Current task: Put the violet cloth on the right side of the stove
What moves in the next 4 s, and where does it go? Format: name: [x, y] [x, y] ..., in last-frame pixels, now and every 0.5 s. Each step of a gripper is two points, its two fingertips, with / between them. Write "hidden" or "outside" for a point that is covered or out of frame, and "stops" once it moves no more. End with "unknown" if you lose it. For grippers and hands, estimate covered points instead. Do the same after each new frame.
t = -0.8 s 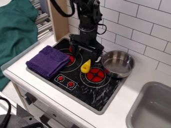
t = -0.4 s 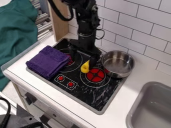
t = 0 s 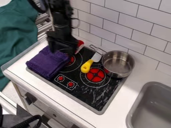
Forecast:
violet cloth: [48, 62] [48, 62] [49, 62] [49, 63] [62, 74] [69, 79] [80, 83] stops
black robot gripper: [53, 53]/[70, 59] [50, 55]/[67, 61] [48, 58]/[65, 63] [46, 60]/[63, 65] [59, 70]/[76, 76] [65, 75]/[84, 82] [80, 76]/[100, 84] [84, 71]/[104, 80] [86, 68]/[106, 78]

